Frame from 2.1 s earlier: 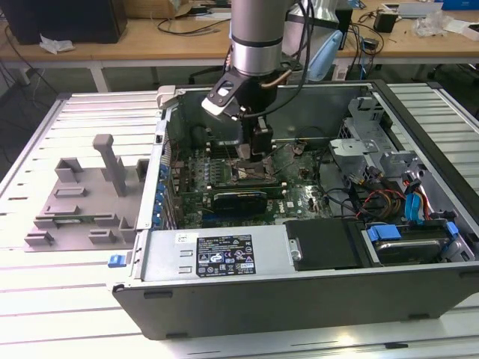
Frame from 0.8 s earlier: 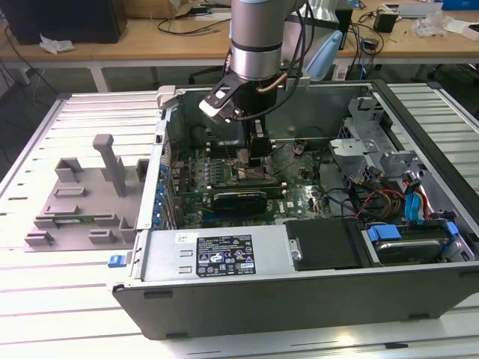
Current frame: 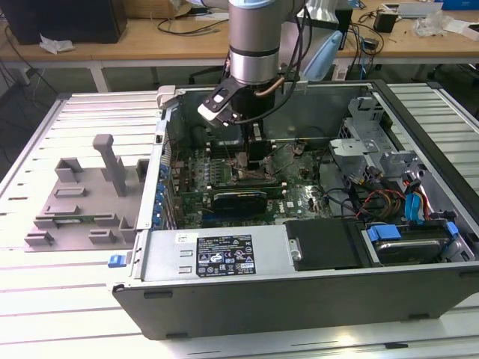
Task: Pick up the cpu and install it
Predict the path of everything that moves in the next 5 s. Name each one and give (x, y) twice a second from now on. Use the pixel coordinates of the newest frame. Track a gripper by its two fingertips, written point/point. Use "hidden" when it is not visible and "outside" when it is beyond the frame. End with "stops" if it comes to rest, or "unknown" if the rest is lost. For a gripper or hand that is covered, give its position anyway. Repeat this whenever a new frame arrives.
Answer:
gripper: (252, 169)/(249, 155) (254, 171)/(252, 156) (254, 173)/(252, 158) (254, 174)/(251, 160) (254, 175)/(252, 161) stops

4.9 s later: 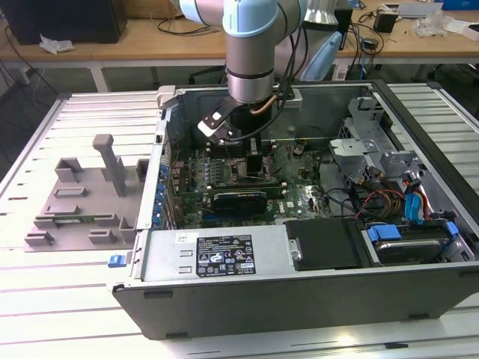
gripper: (252, 179)/(250, 164) (253, 179)/(251, 164) (252, 179)/(250, 164) (252, 179)/(250, 164) (252, 179)/(250, 164) (252, 179)/(250, 161) (253, 177)/(250, 159) (253, 175)/(251, 157) (252, 175)/(251, 158) (252, 172)/(251, 162) (252, 167)/(251, 167)

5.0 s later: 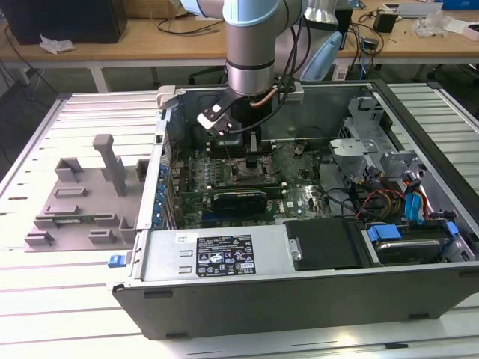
gripper: (252, 167)/(251, 167) (251, 167)/(251, 167) (251, 168)/(251, 168) (251, 168)/(251, 168) (251, 169)/(251, 169) (251, 169)/(251, 169) (251, 169)/(251, 169) (251, 168)/(251, 168) (252, 163)/(252, 163) (252, 155)/(252, 155) (253, 148)/(253, 148)

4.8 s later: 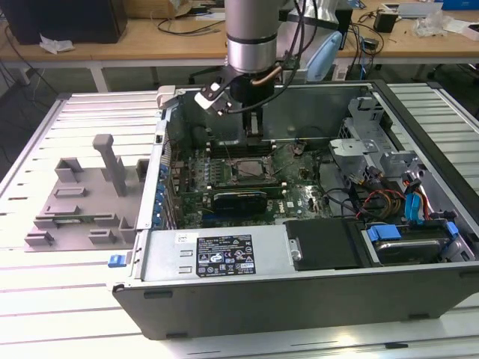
gripper: (252, 151)/(252, 150) (253, 148)/(253, 148) (253, 148)/(253, 148) (253, 148)/(253, 148) (253, 148)/(253, 148) (255, 148)/(255, 148) (269, 147)/(269, 147) (284, 147)/(284, 147) (297, 147)/(296, 147) (301, 147)/(301, 147) (301, 151)/(301, 151)

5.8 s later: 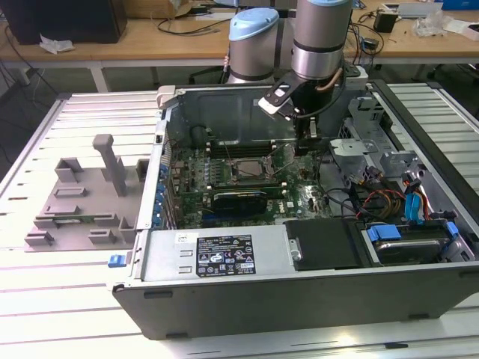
hinged metal CPU socket cover: (281, 159) (281, 159) (280, 159) (278, 158) (276, 156) (273, 155) (270, 155) (269, 154) (267, 154) (264, 156) (259, 161)
gripper: (300, 155)/(300, 155) (298, 156)/(298, 155) (297, 156)/(297, 155) (294, 155)/(294, 155) (290, 155)/(290, 155) (283, 155)/(283, 155) (280, 155)/(280, 154) (279, 155)/(279, 155) (276, 156)/(276, 156) stops

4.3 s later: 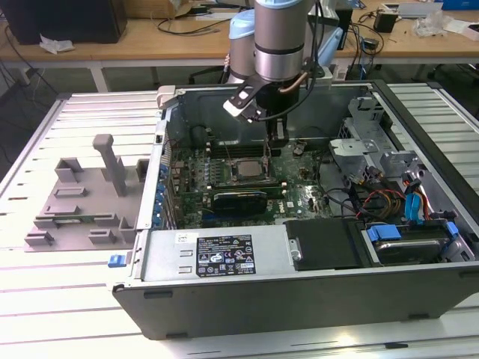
hinged metal CPU socket cover: (266, 154) (261, 159) (256, 163) (252, 168) stops
gripper: (274, 156)/(274, 156) (272, 157)/(272, 156) (270, 157)/(270, 157) (269, 157)/(269, 157) (261, 158)/(261, 158) (256, 161)/(256, 160) stops

